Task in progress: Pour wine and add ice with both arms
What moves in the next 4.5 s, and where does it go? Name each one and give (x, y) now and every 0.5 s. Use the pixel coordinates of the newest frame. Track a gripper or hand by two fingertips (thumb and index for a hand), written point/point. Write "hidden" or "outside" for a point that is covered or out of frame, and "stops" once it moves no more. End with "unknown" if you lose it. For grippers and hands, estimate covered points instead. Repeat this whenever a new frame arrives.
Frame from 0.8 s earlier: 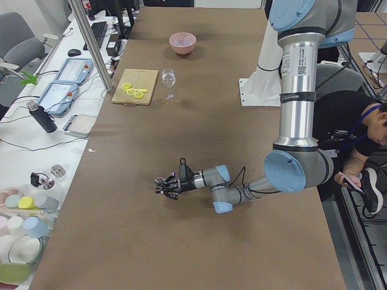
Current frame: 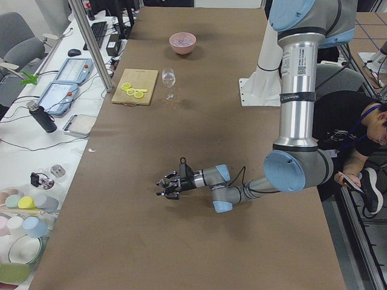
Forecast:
human hand on the left: outside outside outside outside outside (43, 58)/(47, 56) (65, 59)/(71, 50) stops
robot's left gripper: (157, 193)/(157, 186) (159, 194)/(159, 178) (162, 197)/(162, 180) (165, 197)/(166, 180) (167, 191)/(167, 174) (167, 190)/(168, 173) (156, 190)/(159, 173) (136, 192)/(144, 176) (147, 214)/(155, 195) (165, 213)/(170, 193)

